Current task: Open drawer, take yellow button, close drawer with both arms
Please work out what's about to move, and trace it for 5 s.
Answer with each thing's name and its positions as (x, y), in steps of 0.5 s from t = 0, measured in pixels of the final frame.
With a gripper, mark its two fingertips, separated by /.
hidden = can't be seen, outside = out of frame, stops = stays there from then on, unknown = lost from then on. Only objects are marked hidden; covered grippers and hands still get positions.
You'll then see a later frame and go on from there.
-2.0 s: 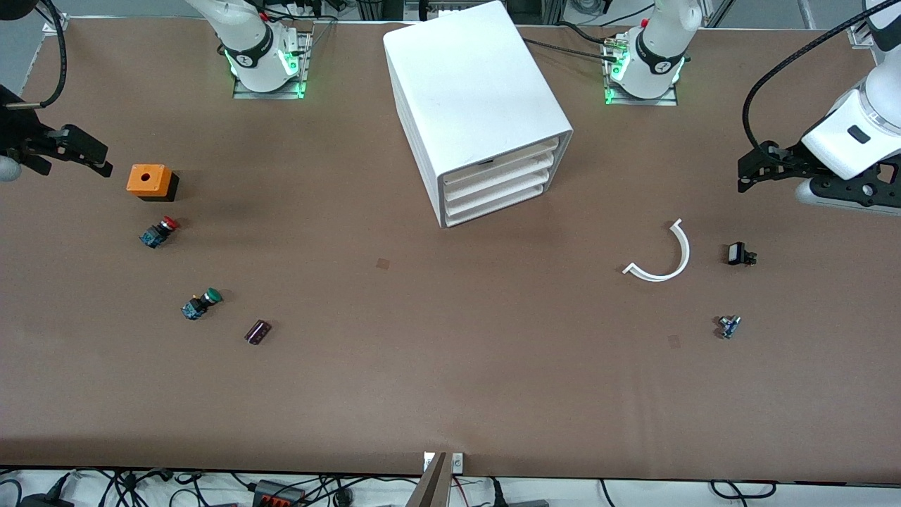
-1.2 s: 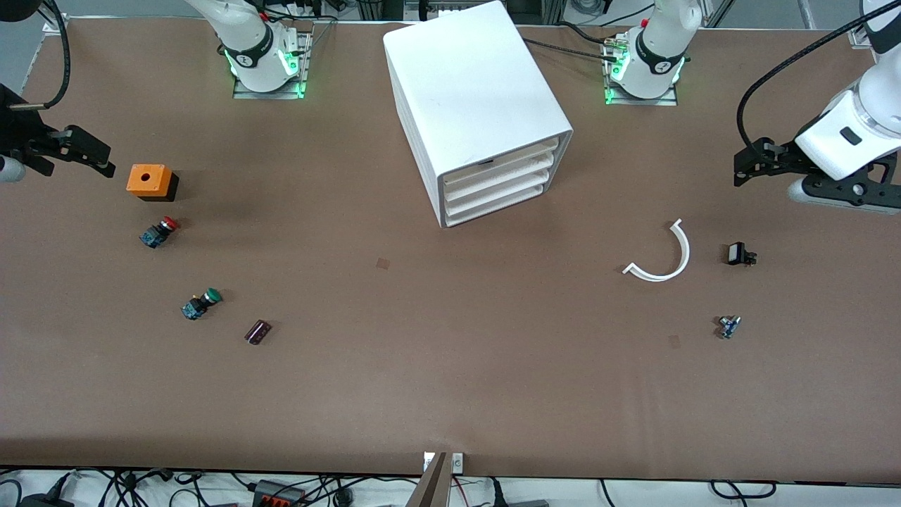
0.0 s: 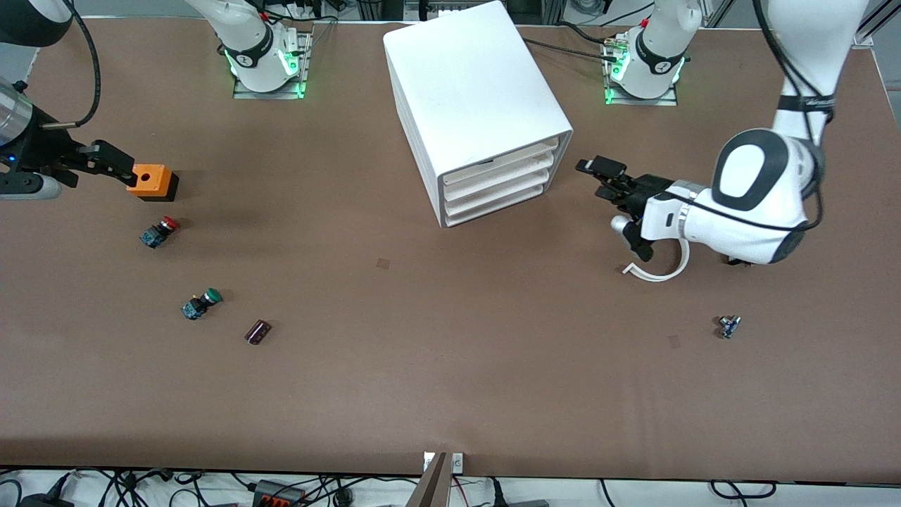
white drawer: (476, 99) (476, 99) (476, 99) (480, 107) (491, 136) (500, 157) stops
yellow push button: hidden hidden hidden hidden (497, 179) (507, 198) stops
robot's left gripper: (578, 165)/(595, 190) (533, 155)/(542, 176) (524, 146)/(529, 164) (525, 153)/(526, 157) (539, 189)/(540, 193) (550, 208)/(552, 214) (576, 215)/(593, 230) (655, 231)/(694, 243) (717, 224)/(772, 236) (724, 245)/(782, 252) (706, 219)/(762, 226)
robot's right gripper: (77, 182)/(132, 182) (81, 188)/(136, 187) (84, 191)/(139, 190) (82, 191)/(137, 190) (77, 195)/(133, 194) (165, 232)/(219, 219) (289, 236)/(342, 214) (398, 218)/(448, 199) (469, 195)/(514, 179) (483, 207)/(527, 193) (489, 215)/(529, 201)

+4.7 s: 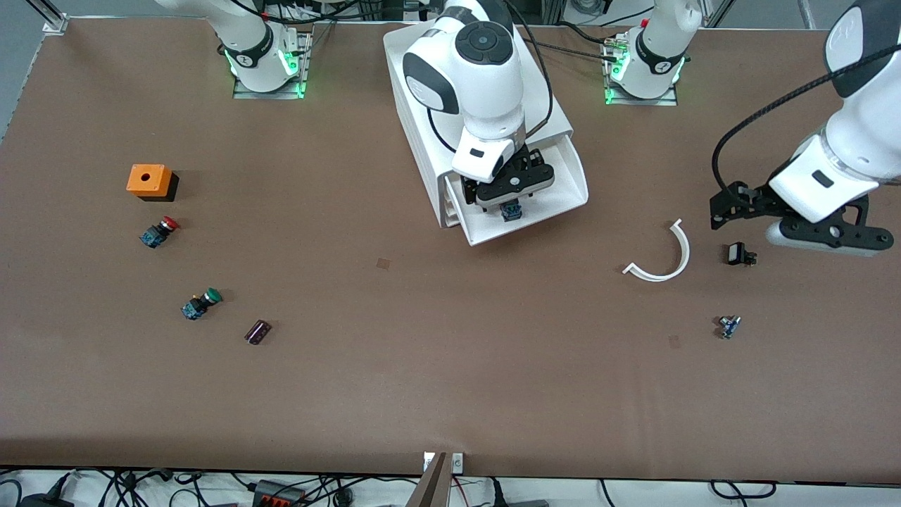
white drawer: (501, 159) (501, 159) (501, 159) (501, 159) (501, 159) (501, 159) (501, 159) (501, 159) (501, 159) (495, 145) (488, 127)
yellow push button: (508, 200) (508, 200) (508, 200) (509, 201) (515, 199) (470, 206) (406, 222) (341, 241) (276, 259) (272, 265) (285, 266)
robot's left gripper: (714, 224)/(770, 232) (701, 219)/(756, 227) (718, 216)/(772, 221) (717, 214)/(771, 219) (716, 214)/(770, 219) (706, 221)/(758, 222) (622, 247)/(667, 248) (559, 242)/(601, 238) (532, 245)/(573, 236) (518, 229)/(557, 221) (503, 204)/(543, 195)
robot's right gripper: (486, 210)/(528, 196) (491, 217)/(528, 204) (496, 215)/(527, 204) (503, 214)/(521, 208) (506, 213)/(525, 206) (470, 209)/(491, 204) (337, 256)/(359, 254) (259, 268)/(280, 267) (257, 273)/(274, 270) (263, 278)/(279, 272) (274, 281)/(289, 274)

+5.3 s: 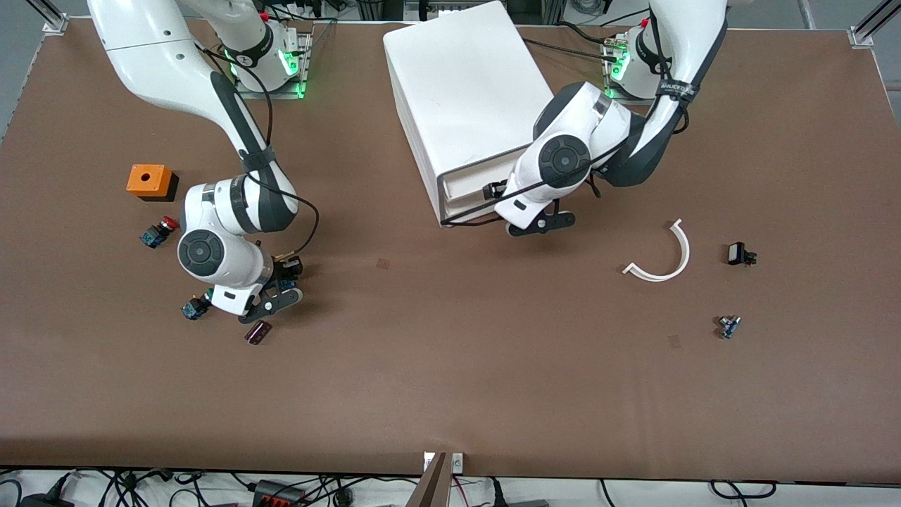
robot's left gripper: (496, 193)/(535, 185) (489, 186)/(528, 177) (521, 219)/(564, 209) (624, 244)/(674, 247) (706, 218)/(762, 226) (739, 183)/(796, 192) (747, 182)/(803, 190) (737, 180)/(794, 189) stops
robot's right gripper: (276, 284)/(291, 277) (256, 291)/(291, 282) (201, 277)/(248, 270) (138, 264)/(190, 261) (57, 239)/(114, 242) (23, 217)/(80, 221) (32, 199)/(89, 204) (45, 189)/(100, 193) (44, 178)/(100, 181) stops

